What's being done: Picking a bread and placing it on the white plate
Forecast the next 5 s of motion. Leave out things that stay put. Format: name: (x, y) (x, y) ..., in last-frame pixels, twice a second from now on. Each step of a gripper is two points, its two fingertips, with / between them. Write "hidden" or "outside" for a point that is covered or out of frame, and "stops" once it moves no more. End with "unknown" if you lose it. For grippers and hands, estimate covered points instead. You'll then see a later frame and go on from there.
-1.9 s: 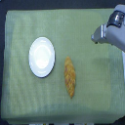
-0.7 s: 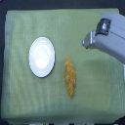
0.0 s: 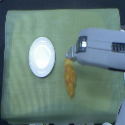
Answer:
golden braided bread: (70, 77) (70, 77) (70, 77) (70, 77) (70, 77) (71, 77) (71, 75) (71, 73) (72, 70) (72, 60) (61, 44)
gray robot gripper: (70, 59)/(86, 60) (67, 63)/(82, 63) (63, 67)/(78, 67) (63, 72)/(78, 71) (64, 73)/(79, 72) (64, 72)/(78, 72) (66, 70)/(77, 69) (67, 68)/(75, 68) (68, 65)/(76, 65) (67, 55)/(75, 56) (57, 39)/(64, 40)

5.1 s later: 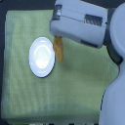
golden braided bread: (58, 40) (51, 45) (44, 49) (41, 52) (41, 52) (42, 52) (43, 50) stops
gray robot gripper: (54, 36)/(61, 37) (47, 40)/(54, 41) (40, 44)/(48, 44) (37, 46)/(44, 47) (36, 46)/(45, 47) (34, 46)/(47, 47) (32, 46)/(49, 47) (32, 44)/(51, 45) (36, 37)/(54, 39) (47, 35)/(65, 37) (63, 37)/(81, 38)

